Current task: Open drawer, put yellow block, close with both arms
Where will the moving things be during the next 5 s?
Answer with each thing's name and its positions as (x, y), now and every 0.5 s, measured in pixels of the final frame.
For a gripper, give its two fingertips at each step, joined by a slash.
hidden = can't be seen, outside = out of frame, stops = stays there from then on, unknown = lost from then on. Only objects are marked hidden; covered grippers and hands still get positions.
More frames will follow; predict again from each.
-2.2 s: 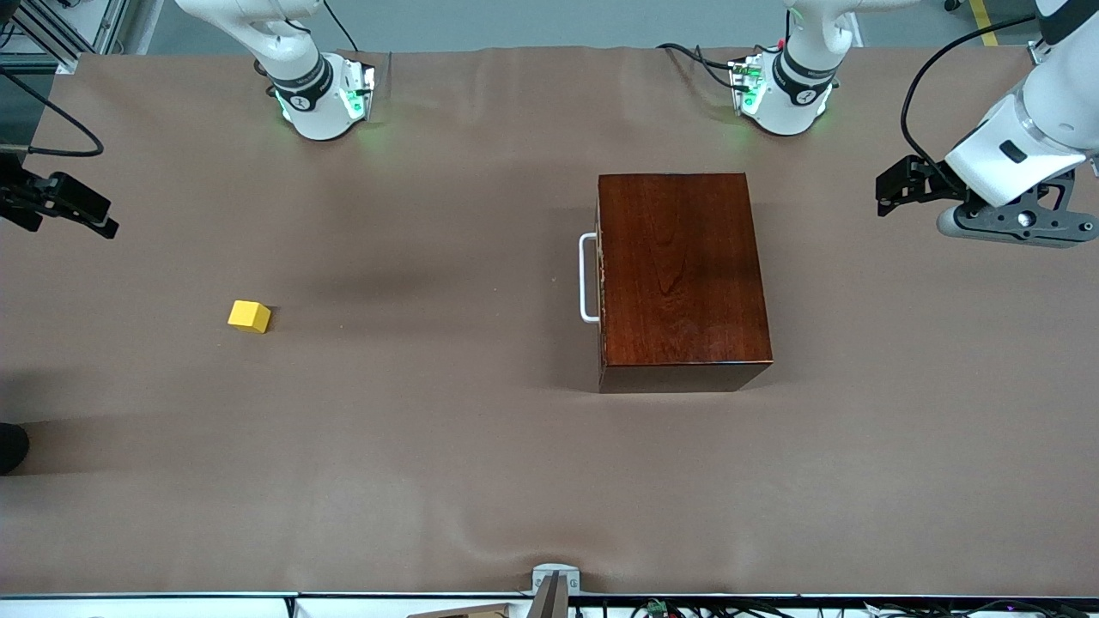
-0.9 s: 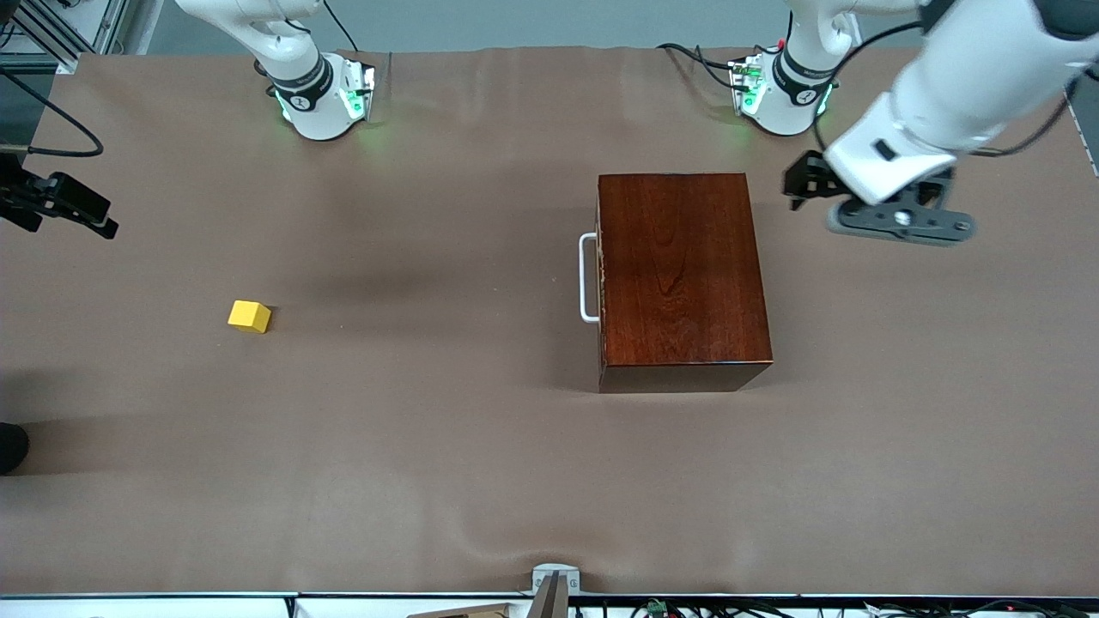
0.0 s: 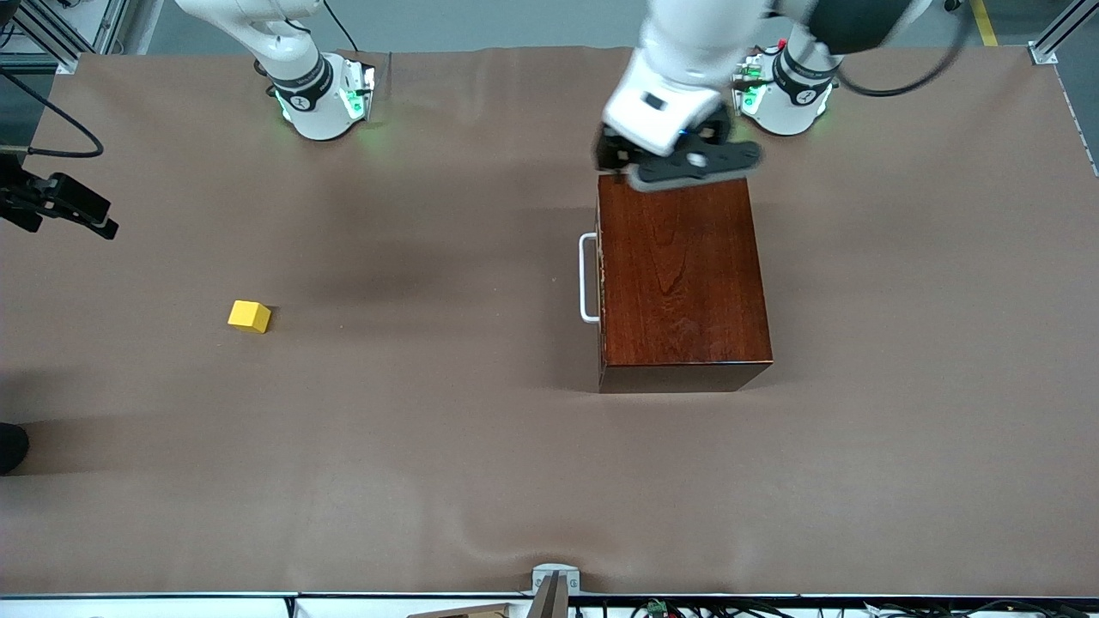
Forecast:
robot's left gripper: (615, 178)/(682, 168) (534, 166)/(599, 155) (525, 220)/(581, 206) (522, 239)/(573, 227) (523, 244)/(571, 232) (535, 258)/(581, 244) (549, 271)/(594, 255) (546, 279)/(590, 264) (540, 290)/(586, 276) stops

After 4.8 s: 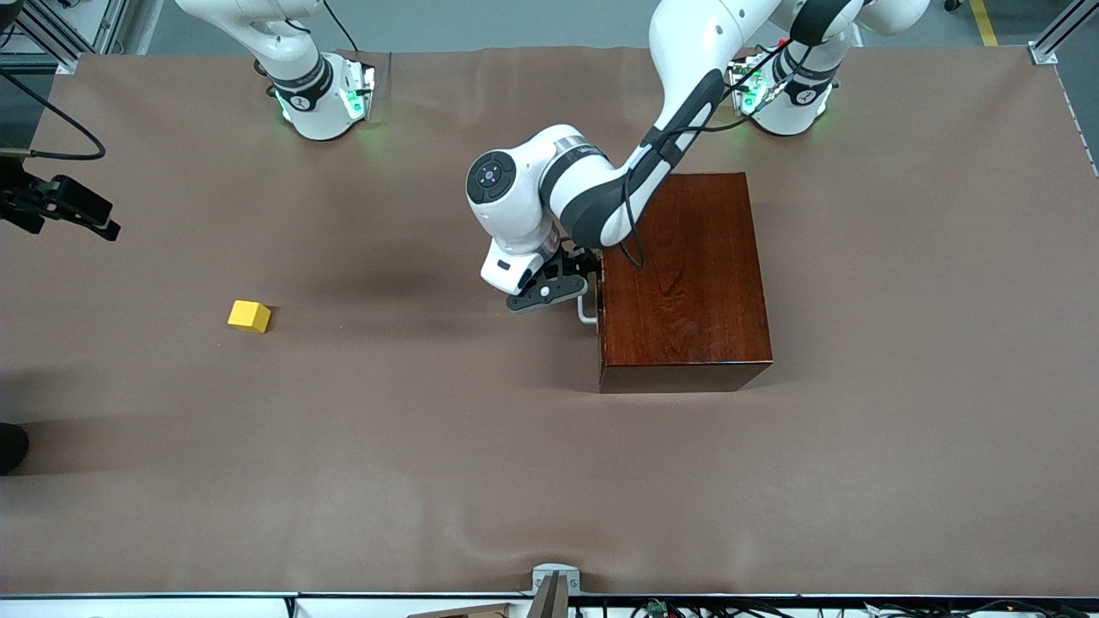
wooden drawer with white handle: (668, 282) (661, 282) (644, 282) (635, 282) (626, 282) (618, 282) (611, 282) (604, 282) (587, 283) stops
robot's left gripper: (537, 294)/(582, 280) (529, 295)/(575, 281) (510, 295)/(556, 282) (500, 294)/(547, 283) (492, 293)/(539, 283) (481, 290)/(529, 281) (475, 290)/(523, 283) (467, 289)/(516, 283) (448, 289)/(497, 286) (429, 285)/(479, 284) (424, 289)/(478, 285)

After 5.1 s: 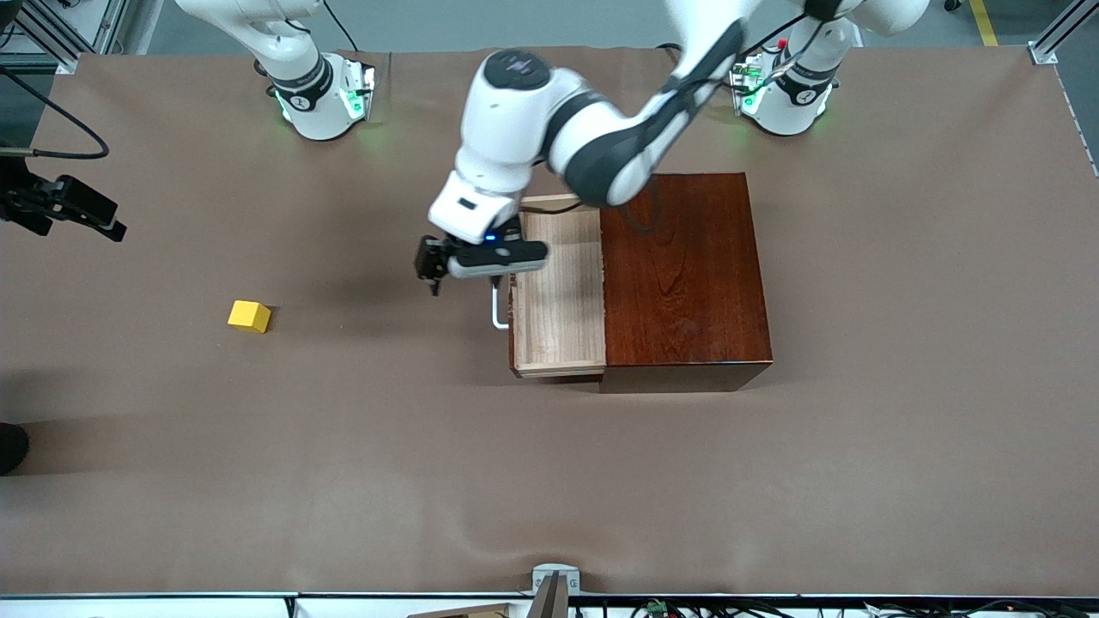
yellow block: (249, 316) (249, 316) (249, 316) (249, 316) (249, 316) (249, 316) (249, 316) (229, 317) (173, 290) (213, 273) (422, 283)
robot's left gripper: (437, 294)/(493, 287) (582, 346)/(635, 319) (730, 371)/(780, 338) (835, 353)/(887, 322) (878, 301)/(938, 283) (891, 259)/(958, 252) (896, 229)/(968, 231) (895, 237)/(967, 239) stops
robot's right gripper: (51, 229)/(120, 235) (29, 227)/(97, 236) (17, 230)/(81, 240) (131, 276)/(182, 284) (189, 291)/(234, 297) (214, 311)/(256, 317) (227, 312)/(265, 317) (225, 315)/(249, 319) (119, 271)/(153, 274) (199, 269)/(235, 274) (429, 275)/(463, 282)

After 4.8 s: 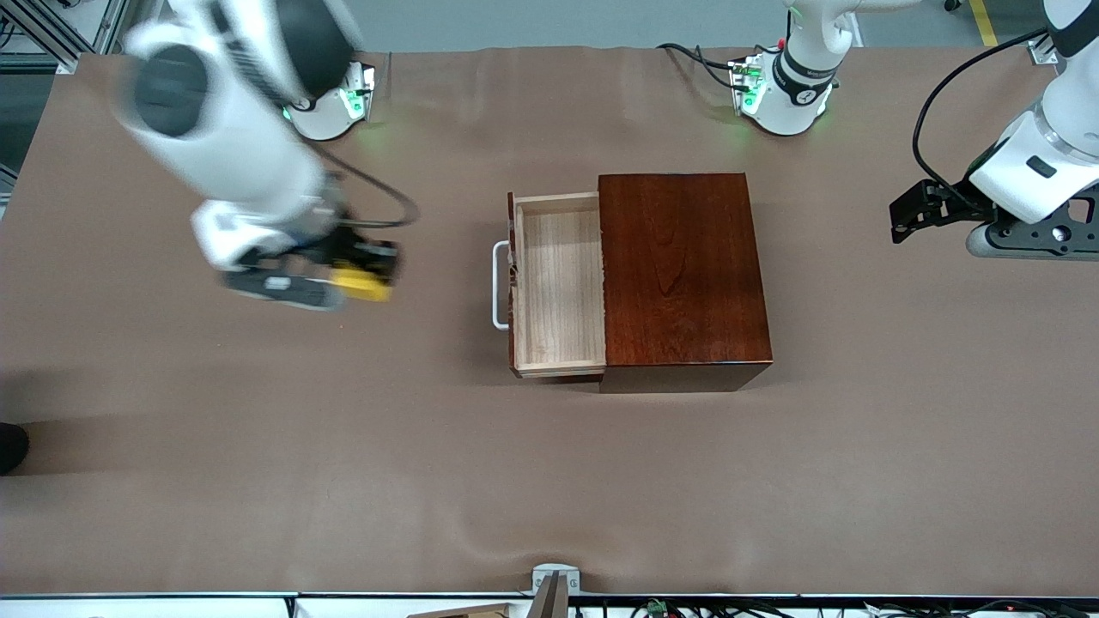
yellow block: (362, 280) (531, 289) (546, 318) (558, 321) stops
robot's left gripper: (897, 238)/(970, 241) (897, 238)/(970, 241) (897, 239)/(971, 241) (898, 239)/(971, 241) (894, 238)/(967, 241) (895, 238)/(967, 241) (896, 238)/(968, 241) (895, 238)/(968, 241) (857, 228)/(927, 237) (780, 232)/(846, 227) (658, 244)/(713, 223)
robot's right gripper: (353, 272)/(388, 279) (511, 292)/(545, 296) (531, 326)/(562, 328) (537, 331)/(566, 332) (545, 323)/(584, 324) (517, 310)/(571, 315) (370, 272)/(433, 286) (141, 253)/(206, 265) (38, 241)/(106, 249) (46, 244)/(115, 251) (47, 245)/(115, 252)

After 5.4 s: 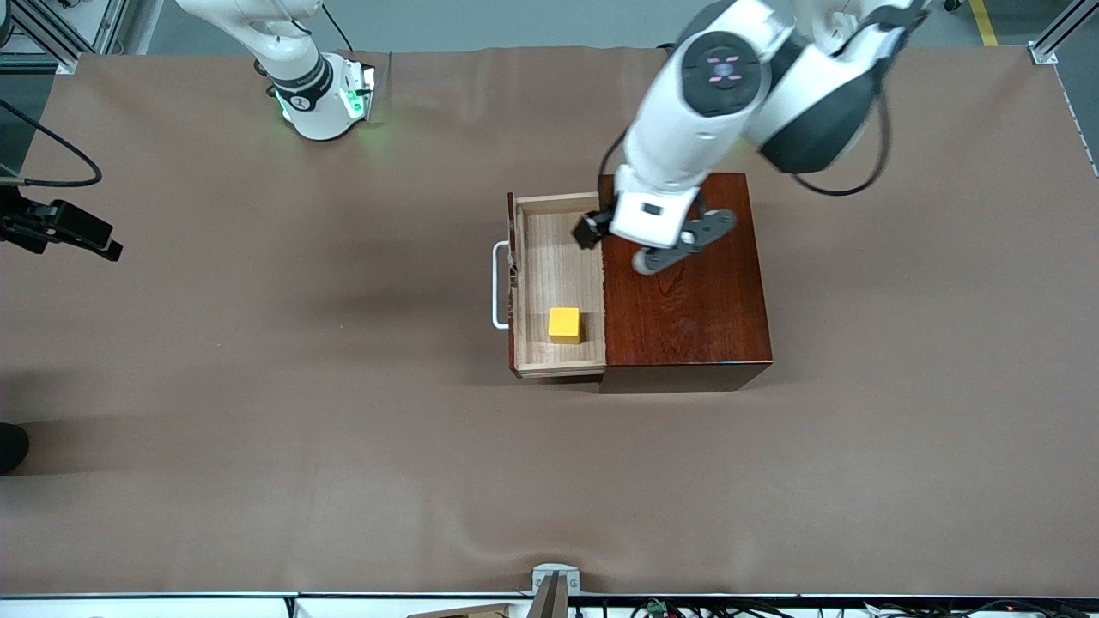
yellow block: (563, 324) (563, 324) (563, 324) (563, 324) (563, 324) (565, 324) (569, 323) (580, 323) (599, 323) hidden hidden
wooden drawer with white handle: (584, 283) (584, 283) (584, 283) (584, 283) (584, 283) (585, 283) (591, 283) (603, 282) (621, 282) (656, 282) (671, 282)
robot's left gripper: (587, 243)/(638, 216) (516, 252)/(557, 218) (479, 274)/(505, 234) (482, 277)/(491, 234) (501, 296)/(496, 252) (502, 296)/(498, 252) (511, 296)/(511, 253) (522, 295)/(522, 252) (538, 294)/(538, 252) (580, 302)/(577, 258) (603, 310)/(598, 266)

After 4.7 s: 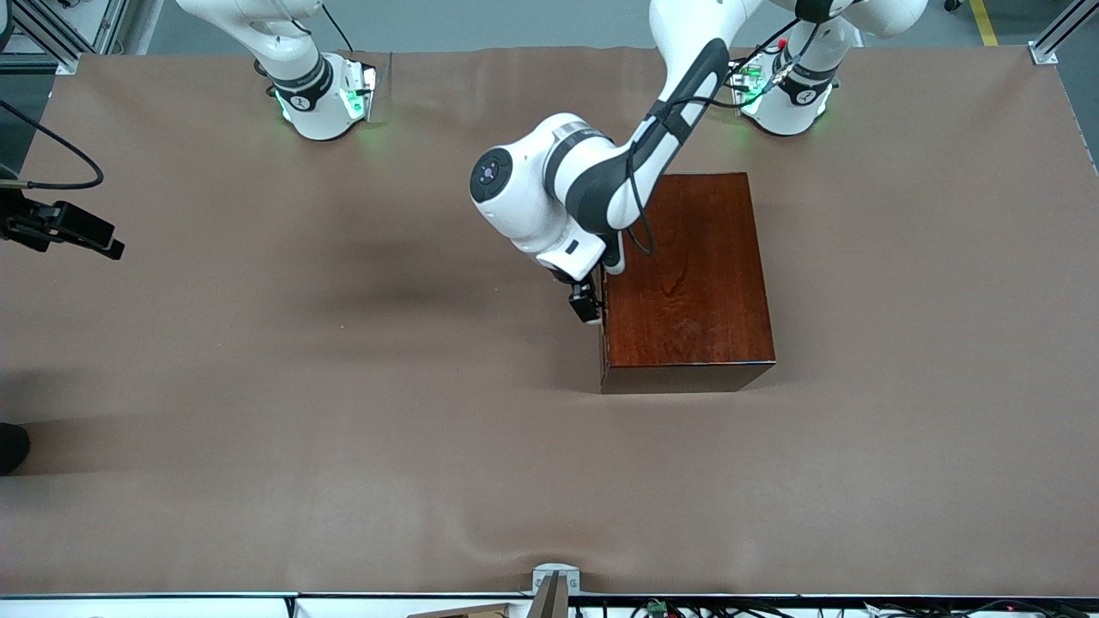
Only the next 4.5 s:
robot's left gripper: (599, 308)/(594, 264) (602, 310)/(598, 266) (593, 311)/(590, 266) (670, 350)/(663, 297) (801, 408)/(793, 348) (875, 403)/(879, 342) (921, 353)/(948, 300) (935, 290)/(987, 260) (922, 253)/(983, 239) (937, 225)/(1008, 221)

